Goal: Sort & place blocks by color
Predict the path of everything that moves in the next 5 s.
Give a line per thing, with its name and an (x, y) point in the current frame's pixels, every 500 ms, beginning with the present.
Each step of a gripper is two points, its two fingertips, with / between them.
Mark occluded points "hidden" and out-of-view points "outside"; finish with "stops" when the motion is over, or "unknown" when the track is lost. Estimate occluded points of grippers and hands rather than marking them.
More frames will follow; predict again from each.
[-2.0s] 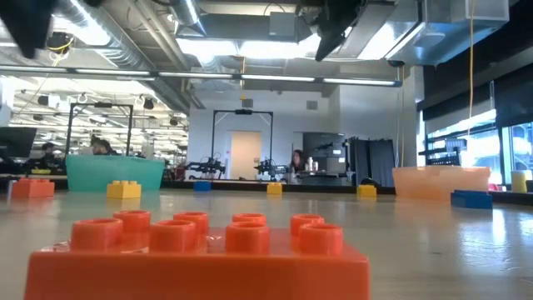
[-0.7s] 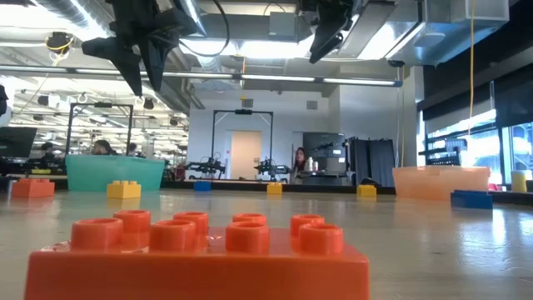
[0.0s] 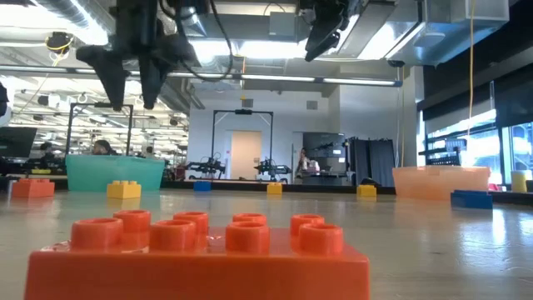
yellow toy block: (123, 190) (123, 190) (123, 190) (123, 190) (130, 191) (162, 137) (199, 69) (210, 41) (215, 30) (221, 27) (228, 24)
robot's left gripper: (119, 111)/(148, 109) (114, 147)/(138, 155) (112, 183)/(136, 192) (112, 193)/(136, 202) (119, 197)/(135, 202) (147, 174)/(156, 175) (202, 78)/(209, 67) (212, 50)/(214, 38) (219, 38)/(219, 24) (231, 31)/(231, 16) (235, 32)/(235, 18)
robot's right gripper: (307, 51)/(307, 61) (304, 50)/(304, 60) (303, 49)/(303, 59) (302, 49)/(303, 59) (302, 49)/(303, 59) (302, 49)/(302, 59) (292, 43)/(293, 53) (280, 34)/(282, 43) (272, 29)/(261, 30) (246, 32)/(234, 27) (239, 20)/(226, 13)

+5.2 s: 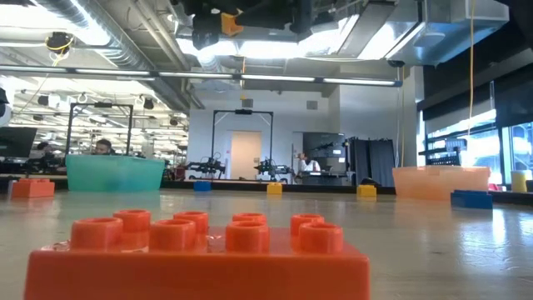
yellow toy block: (231, 23) (230, 19) (231, 21) (243, 17) (301, 48) (358, 78) (402, 115) (429, 157) hidden hidden hidden
robot's left gripper: (236, 29)/(237, 14) (237, 23)/(237, 8) (237, 29)/(237, 11) (226, 49)/(226, 31) (213, 70)/(214, 62) (212, 72)/(213, 66) (212, 72)/(213, 66) (214, 71)/(217, 65) (214, 71)/(217, 64) (213, 71)/(216, 65) (200, 77)/(204, 69)
robot's right gripper: (236, 21)/(222, 14) (228, 20)/(219, 15) (227, 21)/(223, 19) (240, 22)/(236, 22) (292, 52)/(293, 54) (350, 86)/(353, 87) (404, 123)/(408, 122) (424, 168)/(429, 167) (419, 171)/(429, 168) (400, 121)/(411, 122) (414, 81)/(429, 87)

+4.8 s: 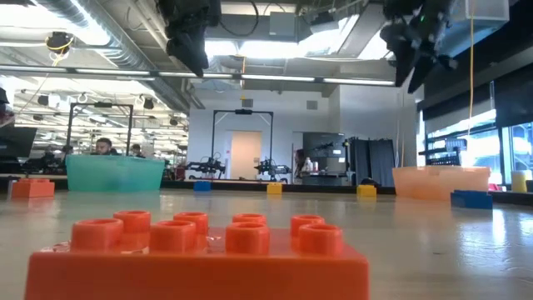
robot's left gripper: (203, 76)/(207, 68) (200, 77)/(204, 69) (200, 77)/(204, 69) (200, 77)/(204, 69) (201, 76)/(206, 69) (203, 74)/(204, 65) (206, 70)/(203, 61) (207, 67)/(203, 58) (212, 65)/(208, 56) stops
robot's right gripper: (397, 87)/(408, 93) (433, 78)/(454, 81) (460, 117)/(489, 116) (460, 171)/(492, 173) (456, 180)/(483, 182) (429, 176)/(455, 180) (438, 177)/(465, 182) (460, 183)/(490, 185) (436, 178)/(463, 183) (429, 176)/(455, 182) (430, 177)/(474, 185)

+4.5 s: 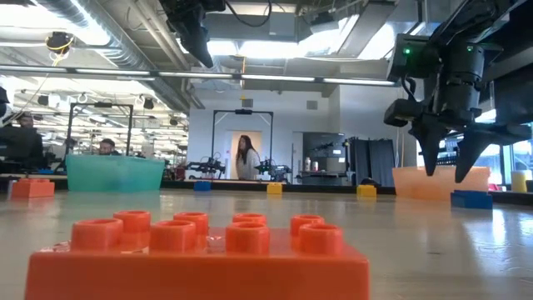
blue toy block: (471, 199) (471, 199) (471, 199) (471, 199) (471, 199) (465, 199) (467, 199) (444, 186) (388, 141) (330, 73) (329, 71)
robot's left gripper: (212, 65)/(208, 56) (212, 65)/(208, 56) (212, 65)/(208, 56) (212, 65)/(208, 56) (212, 65)/(208, 56) (212, 66)/(208, 56) (212, 65)/(208, 56) (212, 65)/(208, 56) (212, 65)/(208, 56) (242, 45)/(242, 35) (257, 30)/(259, 20)
robot's right gripper: (429, 176)/(455, 182) (430, 177)/(474, 185) (439, 184)/(483, 187) (441, 203)/(486, 203) (442, 206)/(486, 206) (447, 206)/(469, 207) (447, 206)/(468, 207) (442, 204)/(461, 205) (360, 137)/(366, 142) (323, 71)/(322, 81) (323, 67)/(321, 78)

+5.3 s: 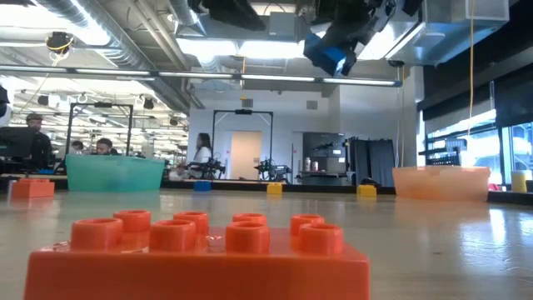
blue toy block: (325, 55) (317, 37) (317, 37) (318, 46) (317, 51) (317, 52) (321, 46) (321, 45) (316, 47) (301, 62) (252, 92)
robot's left gripper: (264, 27)/(257, 28) (299, 26)/(286, 39) (314, 13)/(301, 30) (326, 21)/(311, 39) (317, 34)/(310, 43) (316, 39)/(308, 49) (318, 36)/(309, 46) (320, 31)/(311, 39) (318, 32)/(312, 37) (305, 51)/(299, 55) (259, 86)/(255, 89)
robot's right gripper: (318, 49)/(315, 62) (310, 28)/(306, 44) (311, 27)/(306, 43) (311, 37)/(305, 53) (310, 37)/(304, 52) (310, 40)/(305, 55) (313, 32)/(306, 49) (313, 34)/(306, 50) (312, 37)/(306, 53) (318, 40)/(310, 67) (337, 61)/(339, 76)

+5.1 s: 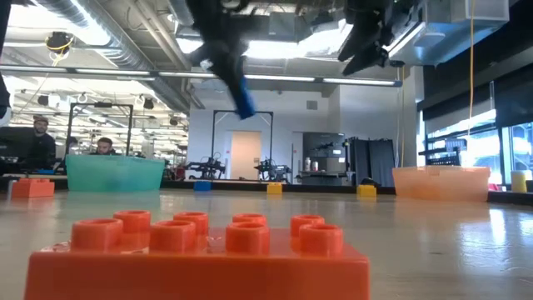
blue toy block: (242, 97) (158, 114) (142, 136) (125, 158) (135, 162) (132, 178) stops
robot's left gripper: (247, 94)/(244, 95) (160, 112)/(164, 114) (129, 139)/(134, 142) (123, 156)/(133, 161) (135, 144)/(145, 150) (176, 108)/(183, 109) (160, 65)/(161, 54) outside outside outside outside
robot's right gripper: (339, 62)/(344, 76) (347, 76)/(355, 83) (346, 76)/(353, 82) (346, 76)/(353, 82) (345, 75)/(353, 82) (350, 78)/(355, 83) (354, 61)/(346, 73) stops

